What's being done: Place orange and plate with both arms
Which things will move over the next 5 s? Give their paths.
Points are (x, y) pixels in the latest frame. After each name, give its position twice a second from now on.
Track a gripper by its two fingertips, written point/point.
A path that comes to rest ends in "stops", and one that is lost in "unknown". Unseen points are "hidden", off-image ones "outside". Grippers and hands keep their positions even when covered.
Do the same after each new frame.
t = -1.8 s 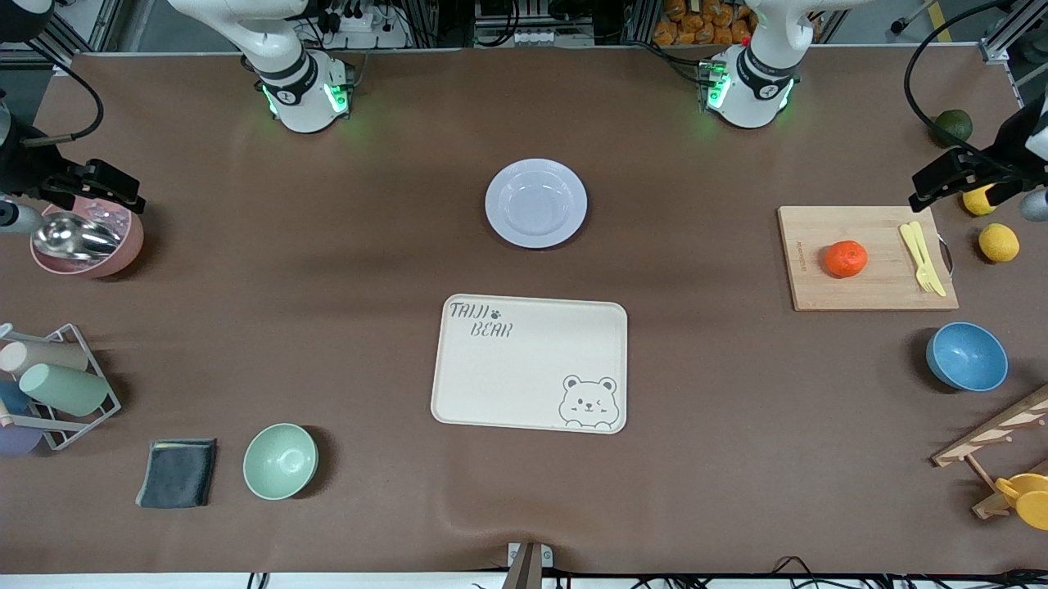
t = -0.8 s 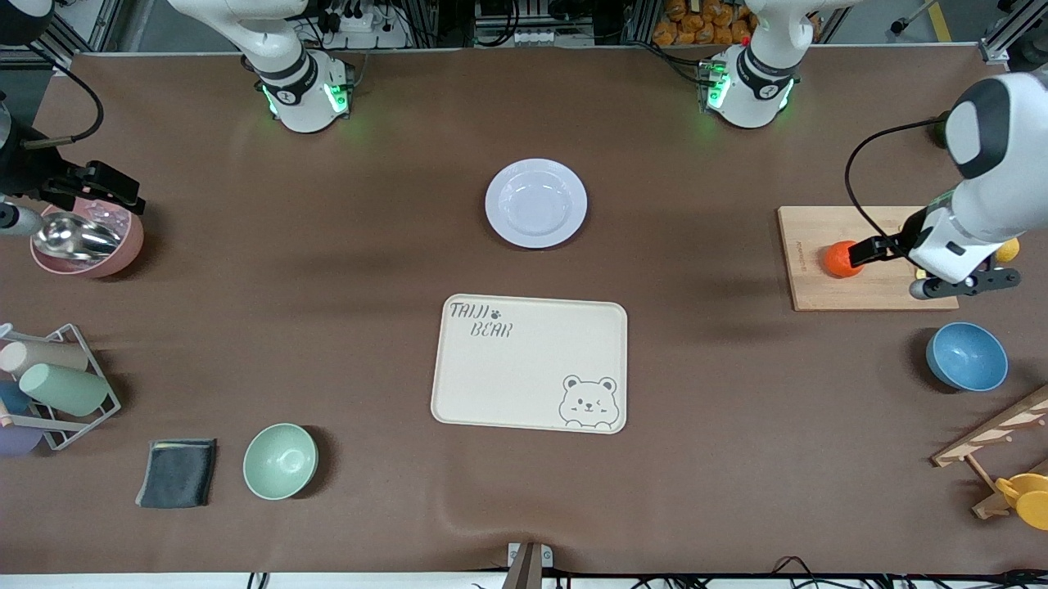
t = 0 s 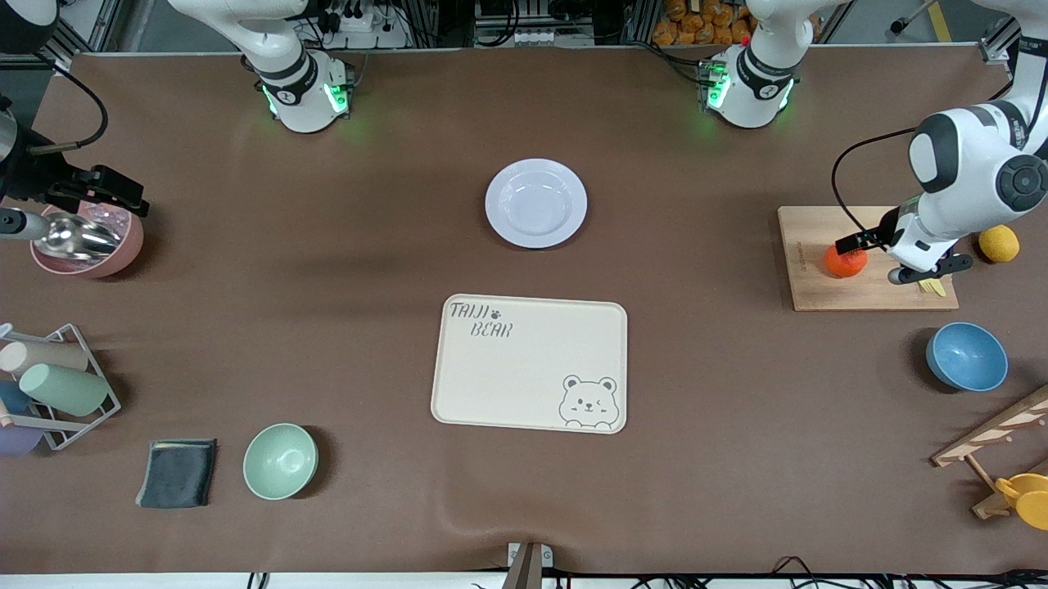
orange: (845, 259) (845, 259) (845, 259) (845, 259) (834, 259) (787, 260) (740, 261) (661, 242) (601, 221) hidden hidden
robot's left gripper: (841, 251)/(883, 240) (827, 260)/(867, 250) (829, 262)/(866, 252) (831, 262)/(860, 254) (831, 262)/(860, 254) (821, 273)/(853, 268) (780, 279)/(813, 271) (633, 241)/(666, 228) (543, 213)/(572, 197) (522, 196)/(549, 182) (528, 208)/(553, 192)
robot's right gripper: (81, 208)/(144, 211) (81, 208)/(144, 211) (81, 208)/(144, 211) (82, 208)/(145, 211) (83, 208)/(146, 211) (84, 208)/(147, 211) (105, 215)/(164, 217) (165, 250)/(216, 250) (188, 254)/(240, 250) stops

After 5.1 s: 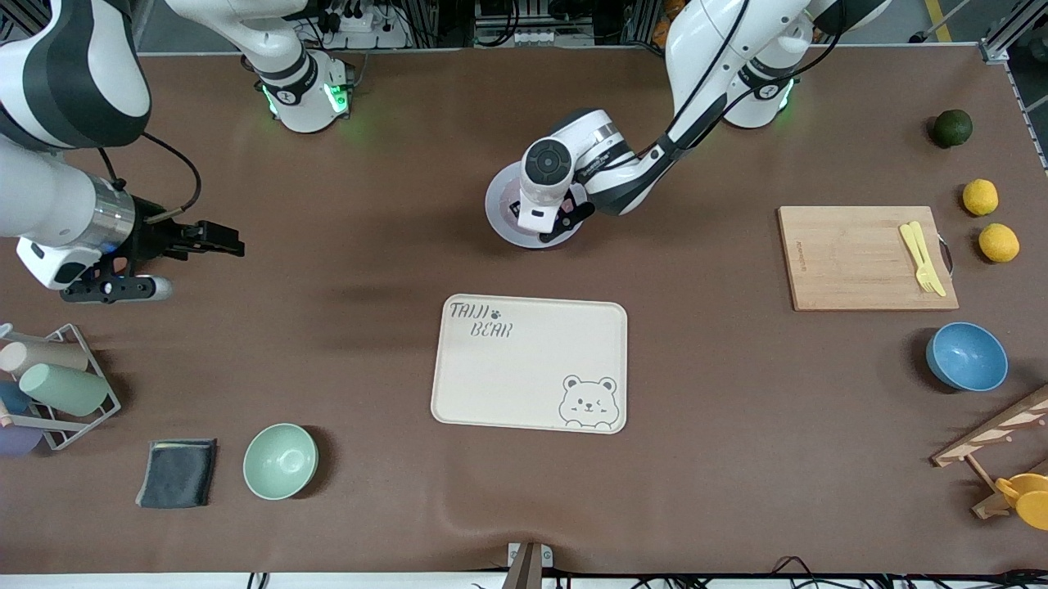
robot's left gripper: (528, 208)/(552, 192) (514, 228)/(546, 203) (558, 245)/(598, 217) (677, 320)/(724, 293) (789, 325)/(844, 303) (877, 304)/(941, 294) (894, 252)/(961, 246) (912, 238)/(980, 231) (917, 236)/(985, 228) stops
robot's right gripper: (188, 254)/(240, 250) (189, 254)/(241, 250) (190, 254)/(242, 250) (190, 254)/(243, 250) (237, 259)/(282, 255) (356, 241)/(396, 233) (427, 213)/(462, 208) (454, 199)/(484, 195) (477, 200)/(503, 195) (493, 197)/(517, 193) (508, 192)/(527, 188)

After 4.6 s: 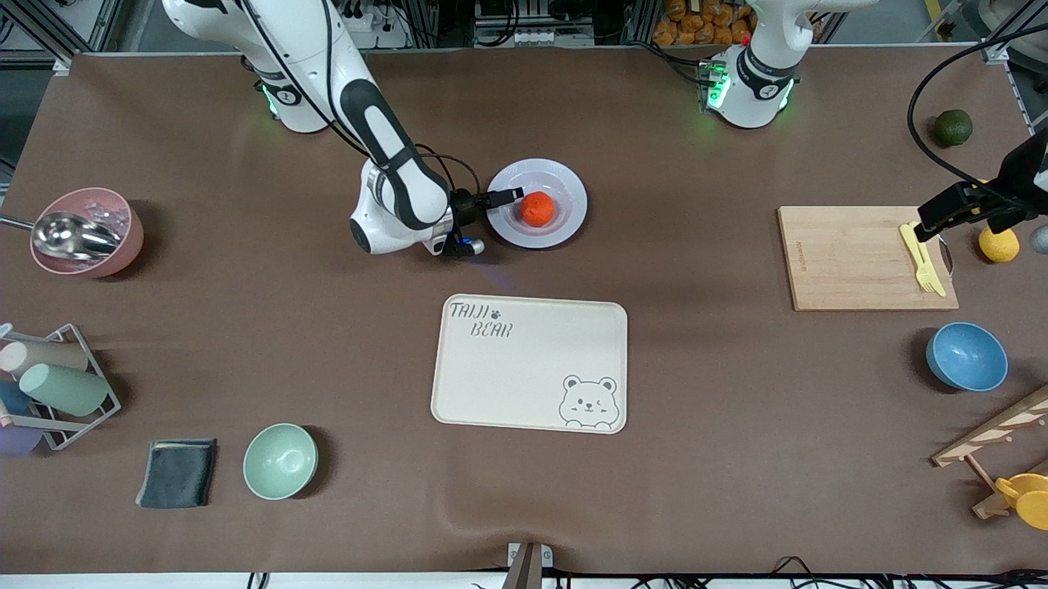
orange: (537, 208) (545, 210) (553, 213) (556, 222) (545, 253) (535, 283) (533, 302) (531, 322) (530, 338) (529, 354) (530, 363)
white round plate: (535, 203) (543, 205) (551, 206) (554, 215) (545, 245) (537, 275) (535, 295) (532, 315) (532, 332) (532, 348) (532, 357)
robot's left gripper: (921, 237)/(988, 228) (924, 238)/(993, 229) (913, 242)/(981, 235) (910, 241)/(982, 234) (903, 234)/(973, 226) (893, 240)/(961, 234) (886, 234)/(953, 230) (884, 232)/(950, 229) stops
robot's right gripper: (499, 194)/(522, 190) (511, 191)/(524, 188) (519, 191)/(521, 190) (525, 193)/(527, 193) (511, 220)/(512, 220) (507, 254)/(509, 254) (509, 267)/(511, 267) (504, 291)/(505, 291) (501, 320)/(503, 320) (505, 331)/(507, 331) (505, 329)/(507, 330)

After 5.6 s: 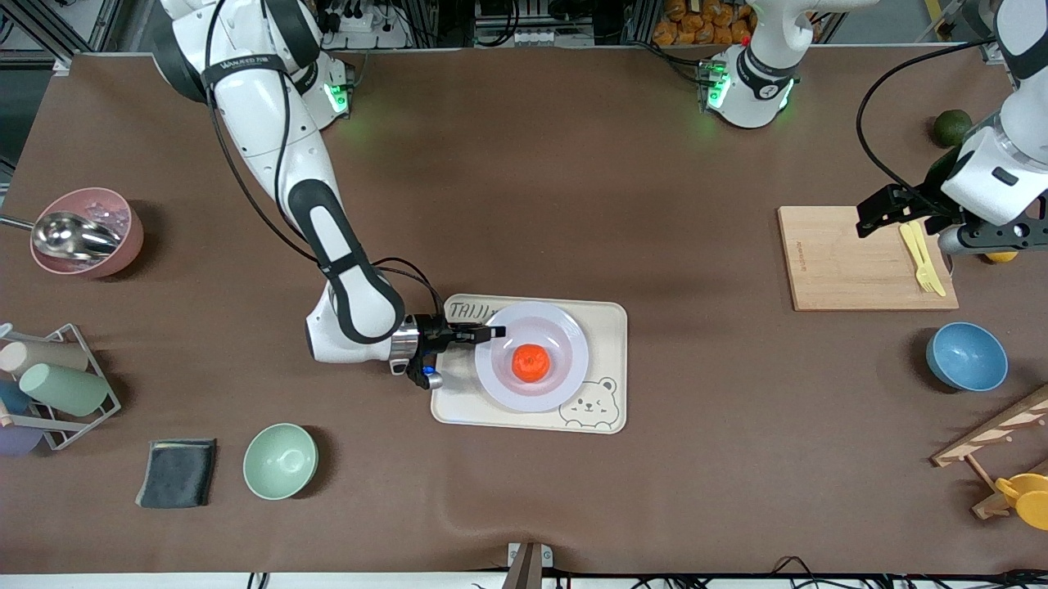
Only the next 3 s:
robot's right gripper: (503, 330)/(506, 330) (483, 333)/(503, 333) (439, 344)/(468, 337) (349, 348)/(383, 338) (242, 333)/(288, 318) (130, 290)/(188, 277) (109, 229)/(172, 224)

